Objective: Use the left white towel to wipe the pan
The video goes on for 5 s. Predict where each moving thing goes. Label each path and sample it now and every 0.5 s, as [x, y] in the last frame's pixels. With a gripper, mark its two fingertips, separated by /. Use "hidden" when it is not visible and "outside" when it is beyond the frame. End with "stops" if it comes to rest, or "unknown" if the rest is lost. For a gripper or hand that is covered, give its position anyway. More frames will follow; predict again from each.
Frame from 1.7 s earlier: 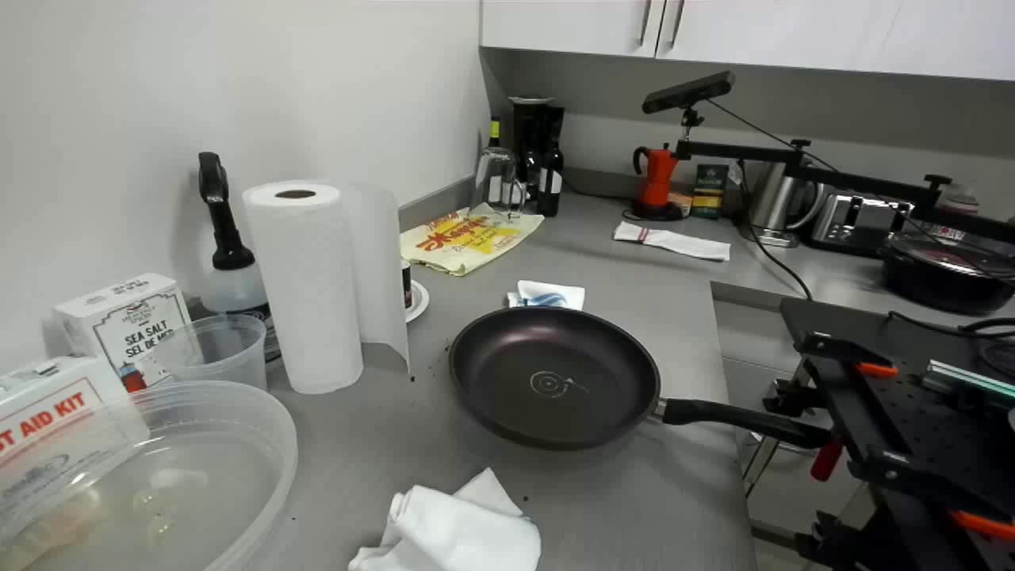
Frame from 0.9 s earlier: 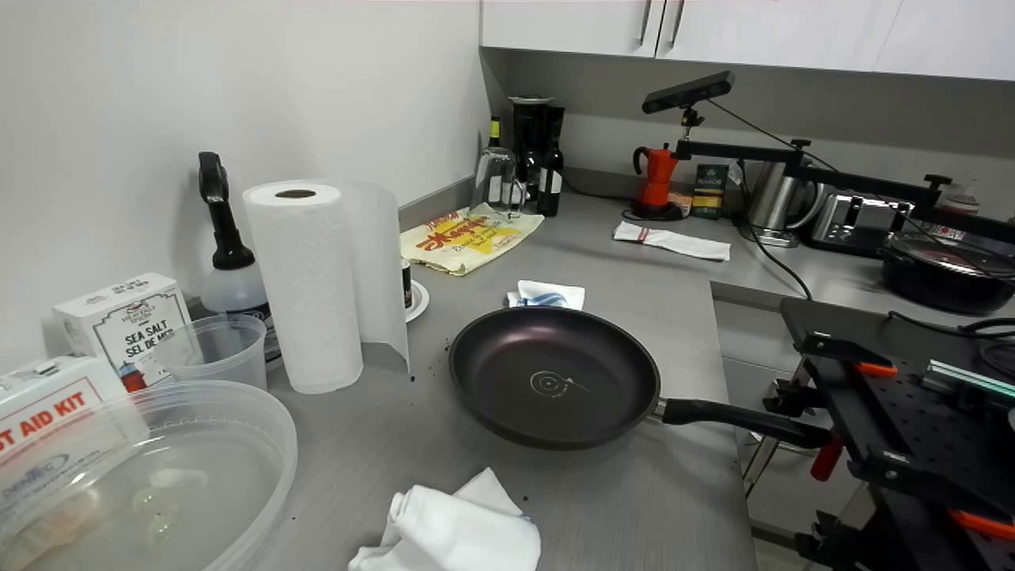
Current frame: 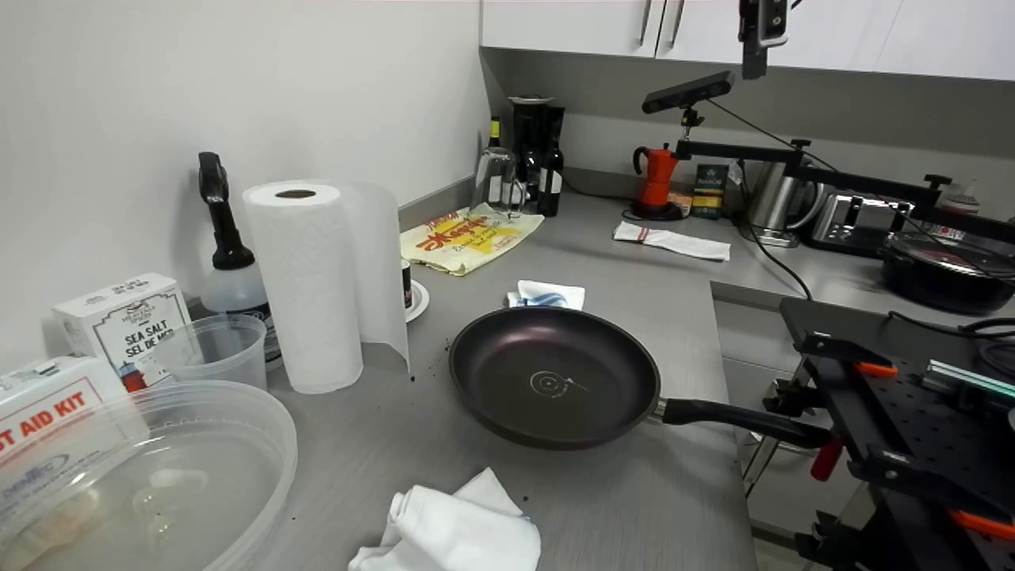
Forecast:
gripper: [753, 78]/[769, 52] [706, 156]/[711, 148] [688, 228]/[698, 243] [659, 296]/[666, 331] [608, 366]/[605, 419] [545, 403]/[525, 462] [514, 436]/[489, 504] [492, 461]/[462, 532] [483, 485]/[452, 561] [498, 515]/outside [496, 547]/outside

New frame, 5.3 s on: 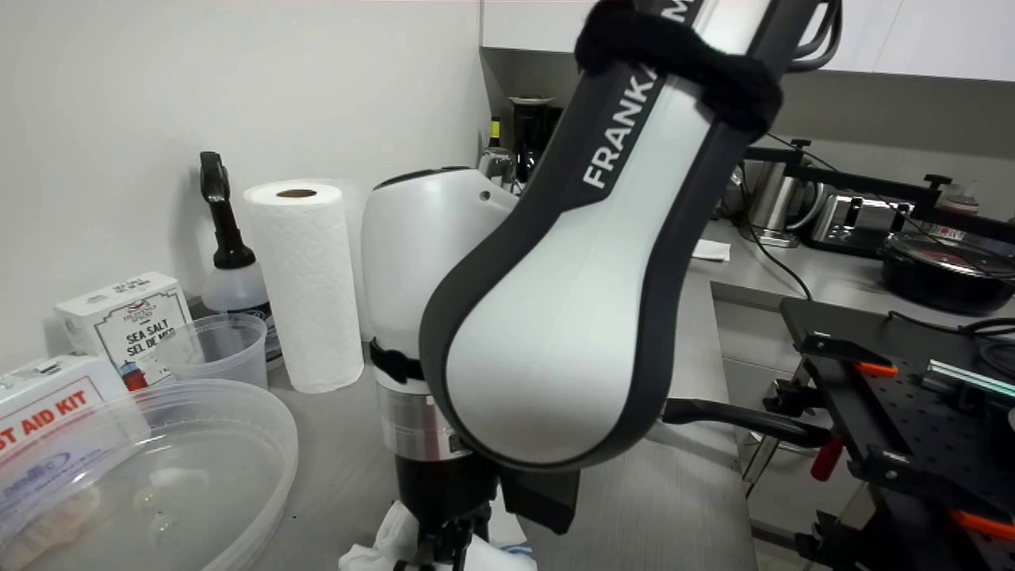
white towel with blue stripes: [441, 546] [441, 546] [441, 542] [439, 538] [441, 520] [464, 397] [487, 273] [512, 235] [541, 247] [553, 277] [545, 296]
gripper: [477, 556]/outside [467, 551]/outside [465, 562]/outside [456, 565]/outside [460, 529]/[455, 541] [495, 384]/[491, 391] [503, 282]/[499, 287] [524, 242]/[519, 245] [556, 252]/[553, 256] [563, 281]/[560, 286] [554, 296]/[551, 302]

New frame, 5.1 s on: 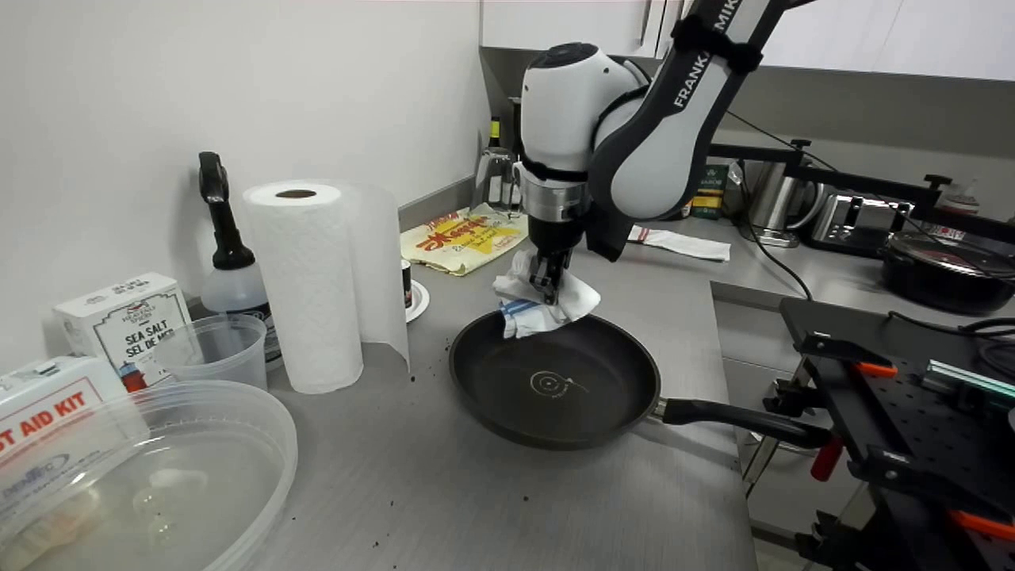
white towel with blue stripes: [544, 298] [552, 303] [560, 309] [563, 320] [557, 322] [566, 338] [563, 363] [557, 391] [550, 408] [523, 396] [489, 360]
gripper: [553, 296]/[550, 302] [558, 296]/[555, 302] [569, 307]/[566, 313] [569, 320]/[565, 326] [566, 325]/[562, 331] [575, 342]/[571, 347] [569, 365]/[565, 372] [564, 401]/[560, 408] [561, 426]/[555, 432] [539, 416]/[533, 422] [503, 366]/[495, 370]

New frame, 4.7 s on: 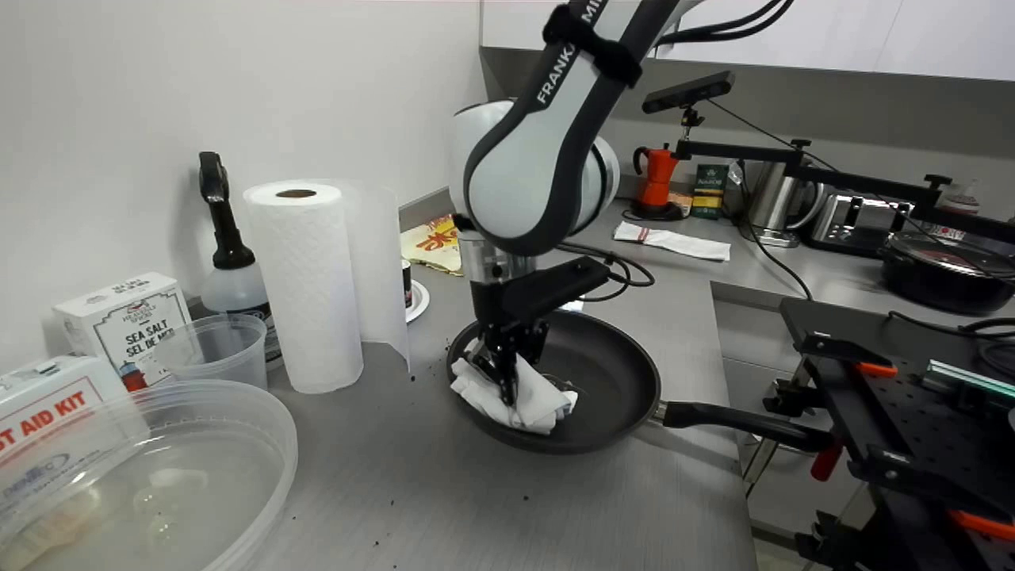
white towel with blue stripes: [509, 389] [479, 342] [549, 409] [629, 505] [635, 555] [577, 563] [501, 563] [469, 535] [463, 514] [474, 519] [474, 519]
gripper: [522, 398]/[514, 403] [490, 337]/[482, 341] [538, 376]/[531, 383] [654, 499]/[652, 514] [654, 569]/outside outside outside [483, 535]/[477, 549] [483, 495]/[473, 517] [498, 471]/[470, 531] [529, 455]/[500, 529]

